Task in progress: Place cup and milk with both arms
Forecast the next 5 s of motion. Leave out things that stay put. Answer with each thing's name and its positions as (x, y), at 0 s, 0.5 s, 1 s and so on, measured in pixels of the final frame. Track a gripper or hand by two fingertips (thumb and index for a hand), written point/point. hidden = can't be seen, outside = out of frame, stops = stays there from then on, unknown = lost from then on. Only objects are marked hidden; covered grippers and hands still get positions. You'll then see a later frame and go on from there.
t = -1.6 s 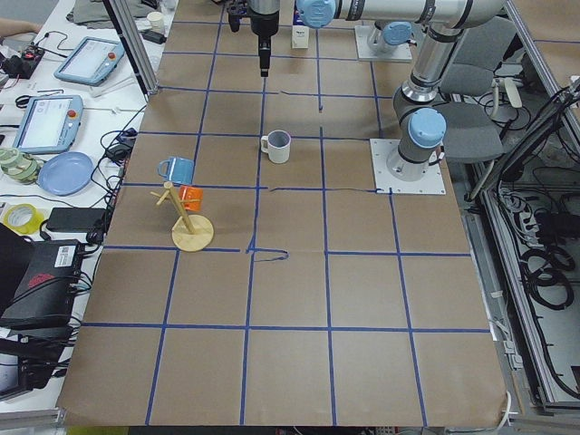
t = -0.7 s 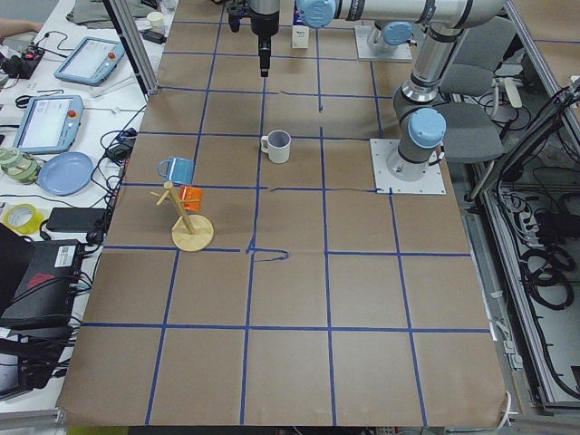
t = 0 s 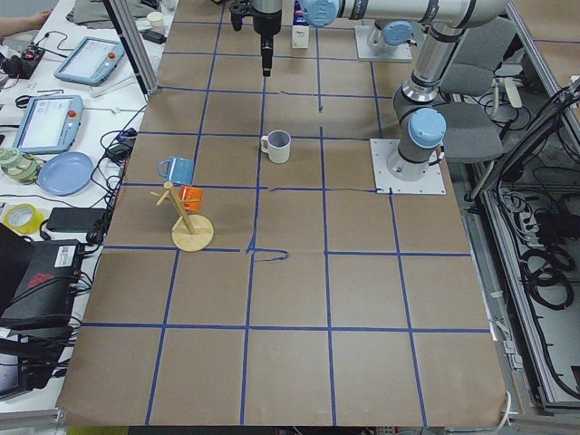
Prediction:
white mug: (276, 147) (276, 147) (276, 147) (276, 147) (276, 147) (276, 147) (275, 144) (273, 139) (270, 135) (269, 112) (268, 84)
left gripper: (266, 76)/(266, 71) (267, 87)/(267, 81) (268, 97)/(268, 91) (269, 109)/(269, 102) (272, 133)/(272, 124) (275, 157)/(275, 147) (274, 158)/(274, 148) (272, 152)/(272, 143) (270, 146)/(270, 138) (270, 121)/(270, 113) (271, 91)/(271, 85)
person's hand: (44, 20)/(53, 11) (43, 22)/(50, 15) (41, 25)/(48, 18) (39, 27)/(46, 22) (38, 28)/(44, 24) stops

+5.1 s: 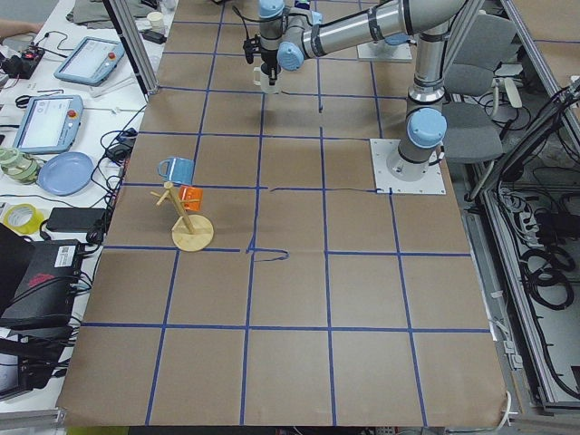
left gripper: (271, 85)/(271, 79) (273, 87)/(273, 80) (273, 90)/(273, 83) (268, 87)/(268, 81) (260, 82)/(260, 76) stops

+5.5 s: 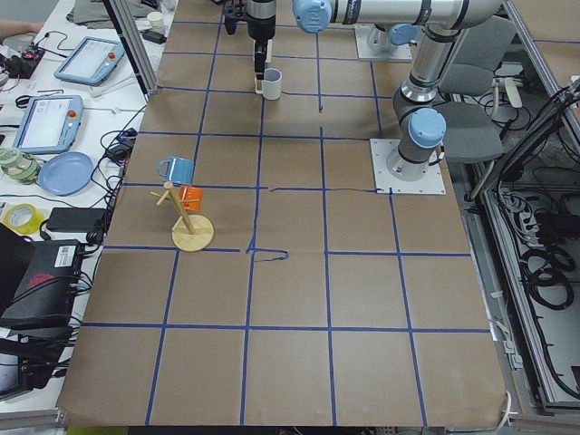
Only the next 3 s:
blue and white milk carton: (264, 39) (271, 49) (272, 53) (273, 56) stops
right gripper: (264, 23)/(264, 16) (271, 33)/(271, 26) (273, 37)/(273, 30) (273, 39)/(273, 33) (273, 41)/(273, 34) outside outside

